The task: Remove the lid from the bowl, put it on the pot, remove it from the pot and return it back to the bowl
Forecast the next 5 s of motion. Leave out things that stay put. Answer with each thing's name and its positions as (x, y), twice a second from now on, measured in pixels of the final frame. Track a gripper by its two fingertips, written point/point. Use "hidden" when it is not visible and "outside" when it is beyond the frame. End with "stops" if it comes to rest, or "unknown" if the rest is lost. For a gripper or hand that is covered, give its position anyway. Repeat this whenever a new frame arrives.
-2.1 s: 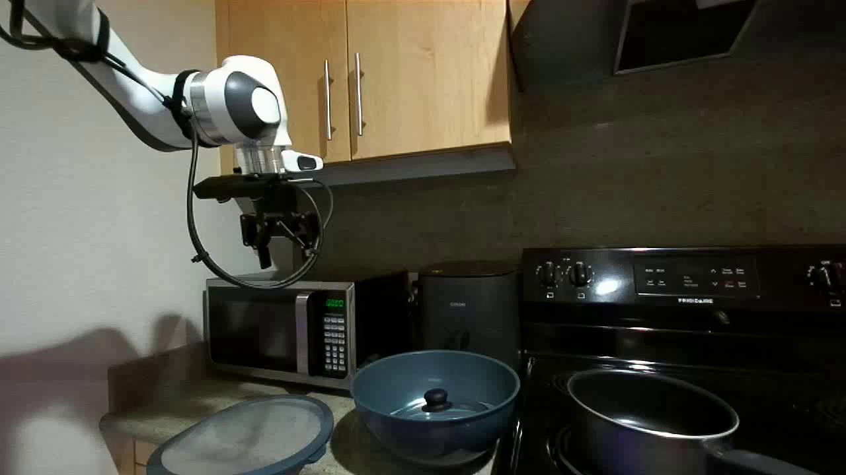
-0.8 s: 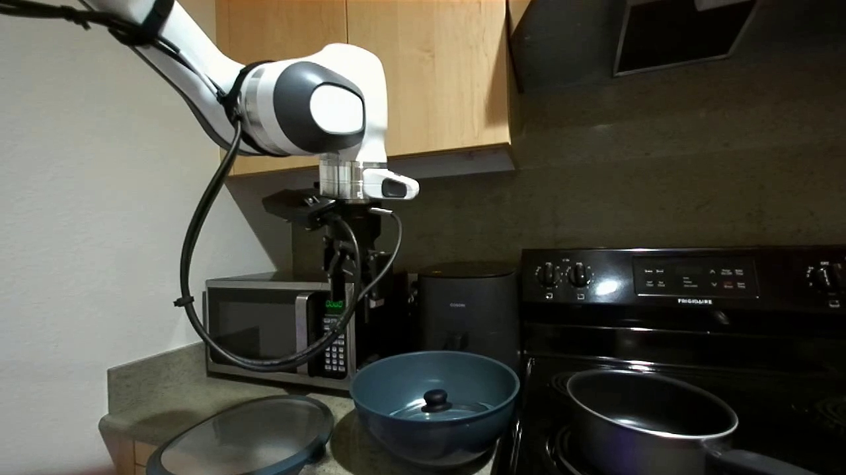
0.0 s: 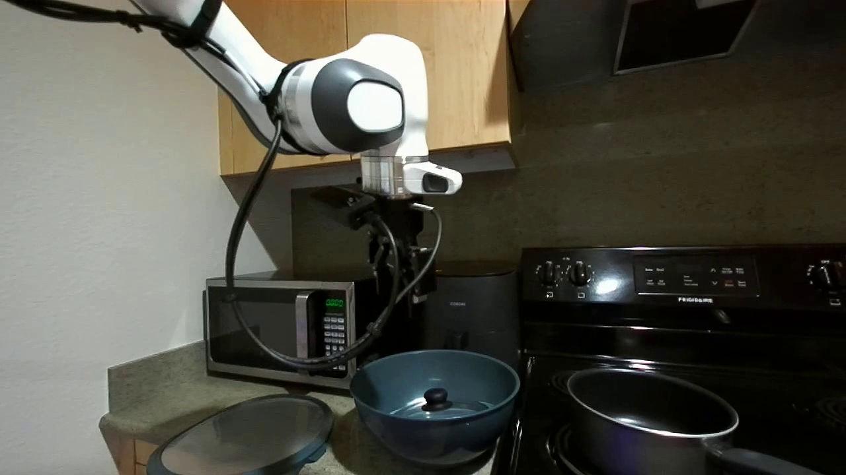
gripper: (413, 317)/(384, 295) (457, 328)/(427, 305) (478, 341)/(446, 318) (497, 367)/(467, 344) (493, 372)/(463, 350) (481, 402)/(451, 382) (446, 397)/(413, 384) (446, 391)/(413, 381) (443, 401)/(417, 387) (437, 400)/(426, 392) (436, 397)/(426, 391)

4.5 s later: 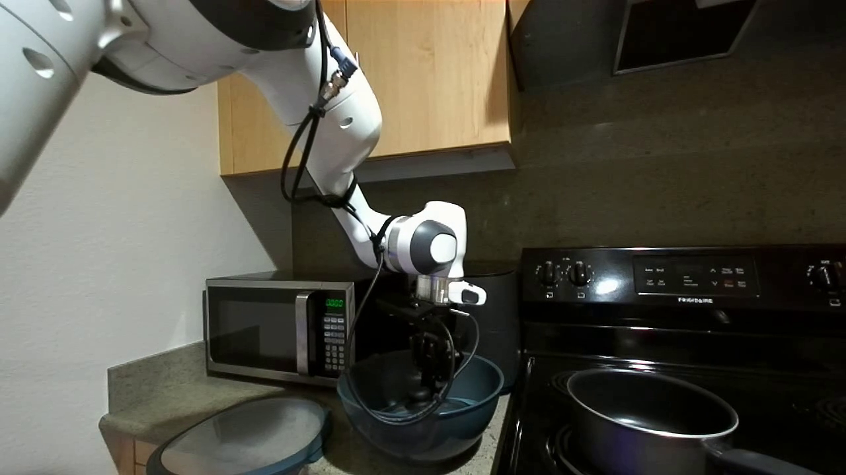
glass lid with black knob: (423, 412) (422, 411) (421, 411) (420, 410) (420, 410) (421, 407) (423, 403) (416, 359) (415, 341) (448, 330) (493, 319)
gripper: (437, 399)/(427, 392) (436, 397)/(425, 390) (433, 392)/(409, 378) (430, 392)/(402, 376) (430, 399)/(402, 383) (428, 406)/(407, 393) (427, 403)/(413, 394) (426, 353)/(413, 344) (420, 327)/(408, 318) (463, 311)/(450, 303) (516, 301)/(504, 291)

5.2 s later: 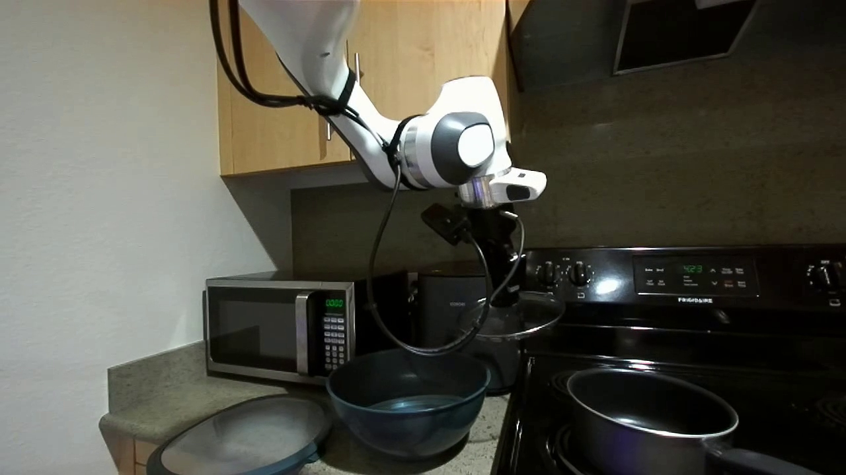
glass lid with black knob: (512, 314) (548, 307) (582, 319) (615, 340) (631, 369) (634, 386) (652, 397) (653, 397) (648, 395) stops
gripper: (513, 301)/(501, 291) (539, 296)/(529, 284) (601, 298)/(592, 282) (612, 327)/(605, 310) (630, 356)/(624, 339) (634, 370)/(631, 354) (653, 379)/(650, 362) (651, 377)/(649, 360) (638, 373)/(633, 348) (640, 363)/(632, 331) (639, 368)/(632, 336)

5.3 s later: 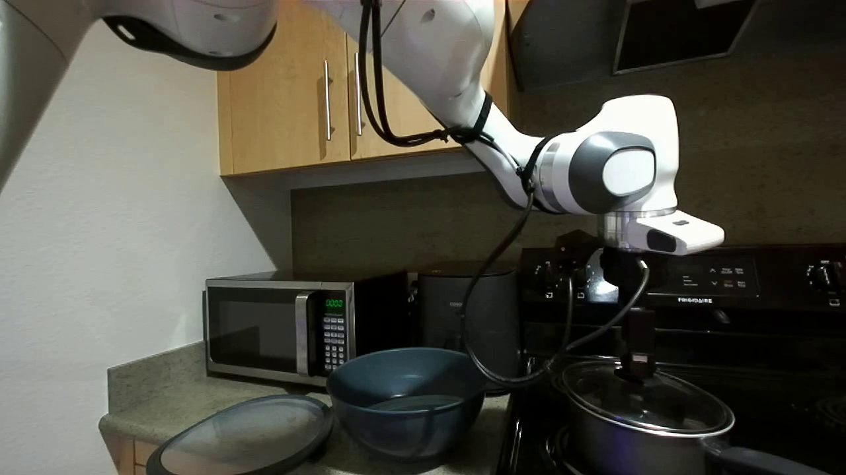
glass lid with black knob: (645, 395) (645, 392) (645, 390) (625, 383) (592, 373) (559, 362) (526, 364) (505, 350) (485, 312) (450, 340) (427, 376)
large teal bowl: (407, 400) (407, 400) (407, 400) (407, 400) (408, 401) (408, 401) (393, 402) (375, 402) stops
gripper: (639, 374)/(632, 342) (636, 375)/(632, 356) (635, 375)/(632, 359) (624, 330)/(620, 316) (613, 312)/(609, 298) (567, 338)/(561, 326) (515, 353)/(505, 347) (507, 338)/(495, 331) (485, 293)/(472, 284) (449, 331)/(435, 324) (433, 356)/(419, 350)

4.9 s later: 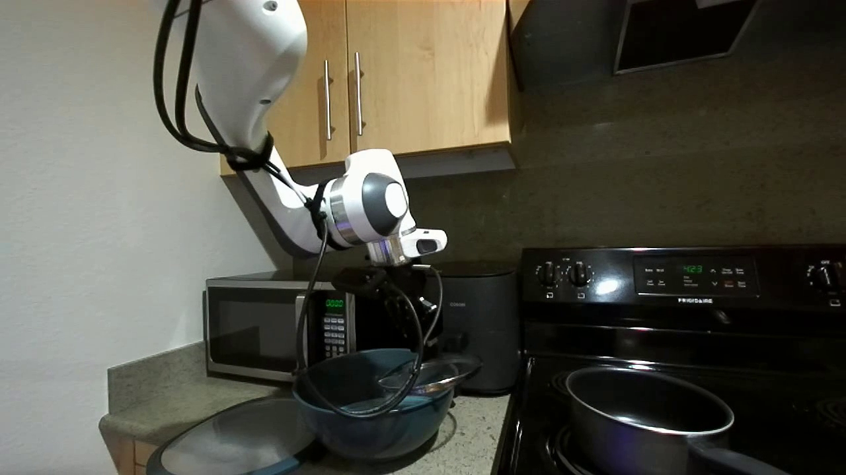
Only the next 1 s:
glass lid with black knob: (430, 373) (407, 391) (385, 408)
gripper: (433, 356)/(418, 350) (406, 374)/(391, 370) (389, 392)/(372, 390)

